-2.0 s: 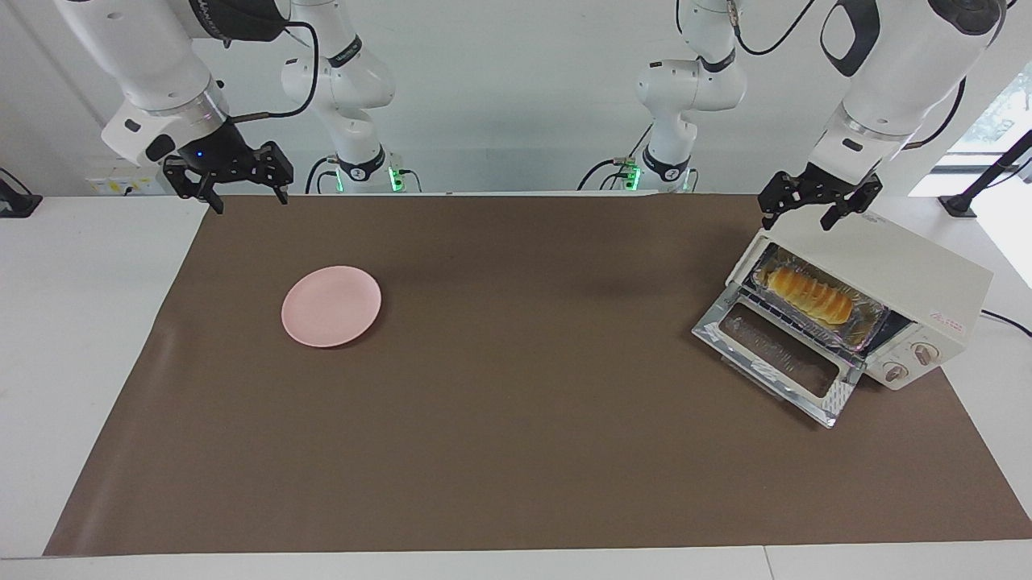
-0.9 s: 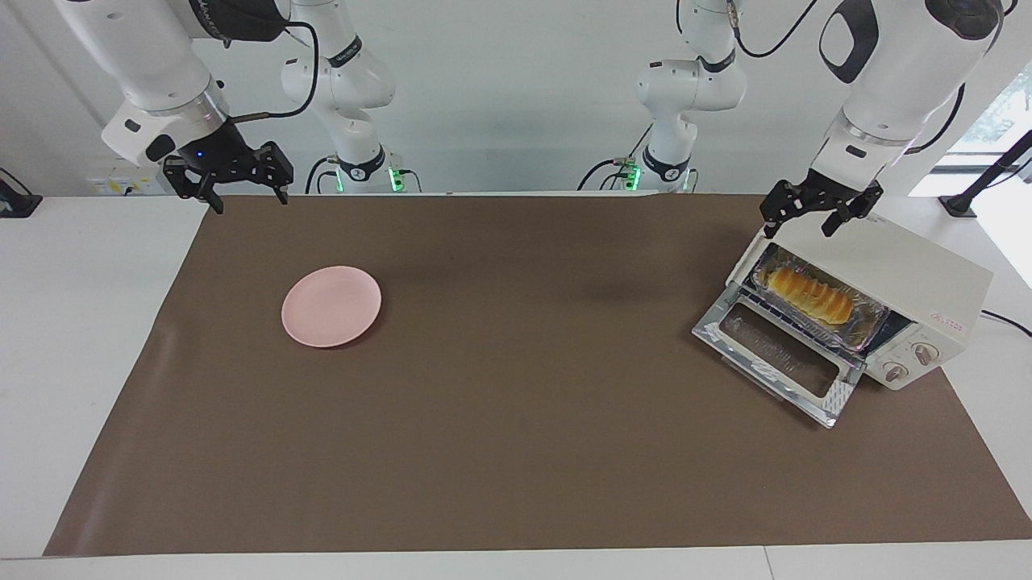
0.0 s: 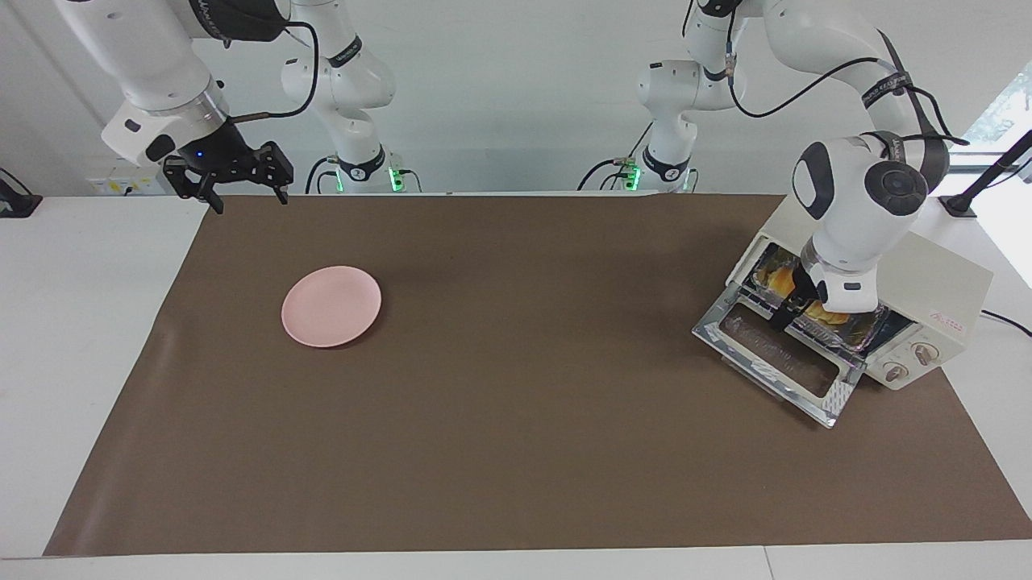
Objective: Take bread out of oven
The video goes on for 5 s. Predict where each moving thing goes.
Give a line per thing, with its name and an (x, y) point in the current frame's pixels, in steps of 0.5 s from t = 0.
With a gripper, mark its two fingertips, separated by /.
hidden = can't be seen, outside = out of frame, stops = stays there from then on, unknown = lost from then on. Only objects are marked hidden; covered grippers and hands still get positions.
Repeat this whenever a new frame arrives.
ridged golden bread: (810, 295) (810, 295) (778, 314) (737, 339) (636, 330) (582, 326) stops
foil tray: (813, 300) (813, 300) (778, 316) (734, 337) (640, 329) (586, 326) (575, 327) stops
robot's left gripper: (778, 331)/(805, 300) (765, 338)/(790, 310) (771, 329)/(775, 324) (719, 342)/(719, 342) (578, 319)/(579, 319) (544, 319)/(545, 319) (538, 318)/(553, 317) (620, 323)/(666, 312) (753, 261)/(801, 252) (767, 222)/(817, 217) (763, 225)/(812, 221)
robot's right gripper: (222, 208)/(282, 200) (222, 208)/(282, 200) (222, 208)/(282, 200) (222, 208)/(282, 200) (222, 208)/(282, 200) (222, 208)/(282, 200) (222, 208)/(282, 200) (228, 205)/(287, 196) (236, 206)/(295, 197) (370, 243)/(423, 242) (472, 293)/(519, 297)

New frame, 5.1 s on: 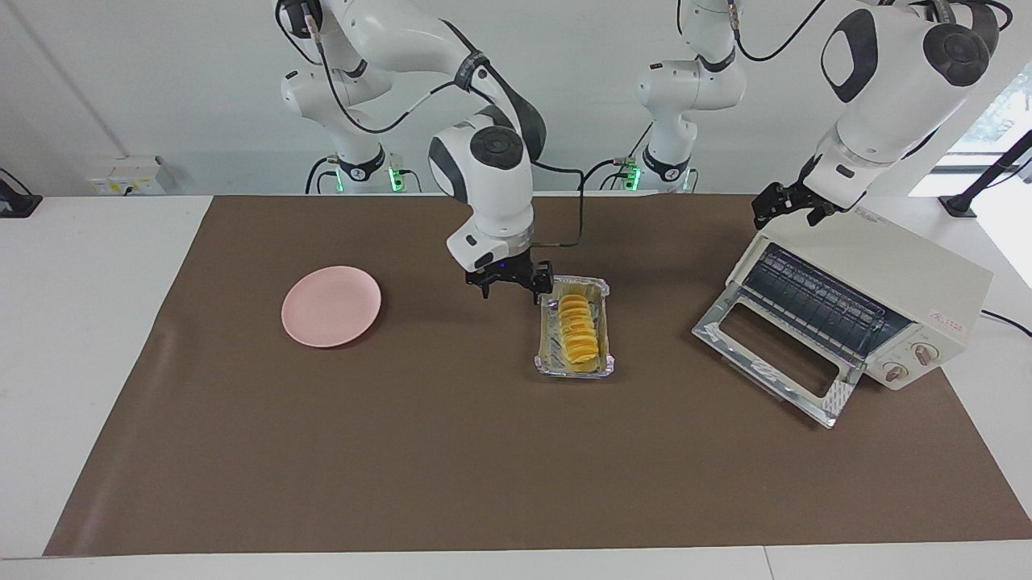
ridged golden bread: (577, 329) (577, 329) (577, 329) (575, 329) (569, 333) (547, 340) (384, 387) (369, 397) (353, 407) (339, 416) (339, 416)
foil tray: (574, 327) (574, 327) (574, 327) (572, 327) (566, 333) (544, 340) (376, 386) (359, 397) (341, 407) (326, 417) (326, 417)
robot's right gripper: (490, 297)/(536, 303) (512, 321)/(555, 329) (511, 328)/(553, 335) (525, 333)/(542, 336) (532, 337)/(532, 337) (445, 365)/(445, 365) (335, 399)/(336, 399) (311, 426)/(312, 425) (294, 431)/(294, 431) (280, 427)/(311, 423) (293, 419)/(345, 410)

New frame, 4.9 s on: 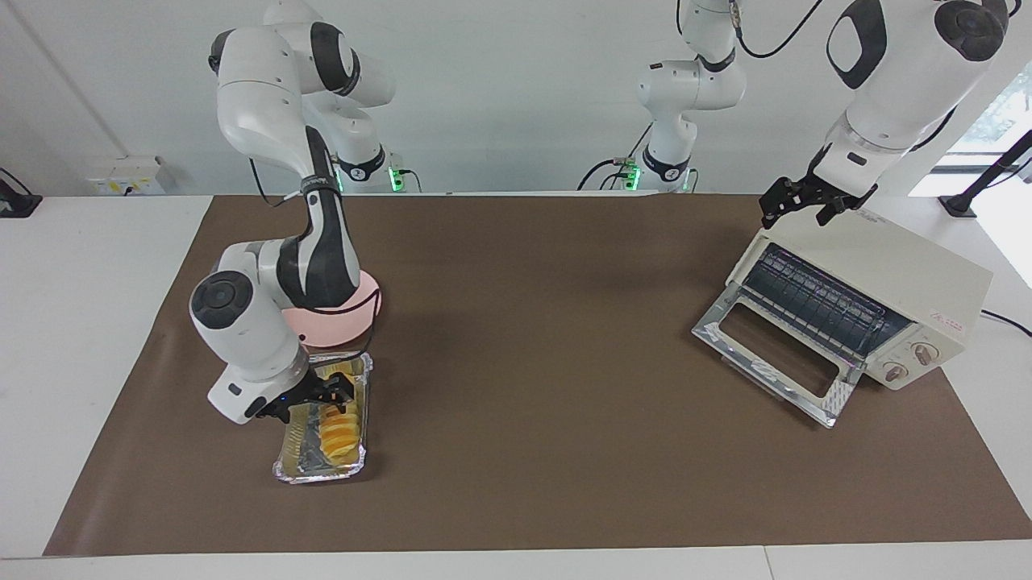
ridged golden bread: (339, 416) (339, 416) (335, 417) (329, 413) (322, 392) (315, 329) (330, 306) (337, 296) stops
robot's right gripper: (288, 419)/(340, 410) (301, 422)/(352, 415) (316, 424)/(345, 421) (321, 421)/(327, 420) (309, 377)/(315, 377) (314, 306)/(319, 306) (329, 296)/(334, 296) (336, 298)/(341, 297) (317, 294)/(352, 292) (275, 264)/(328, 259) (234, 215)/(291, 207)

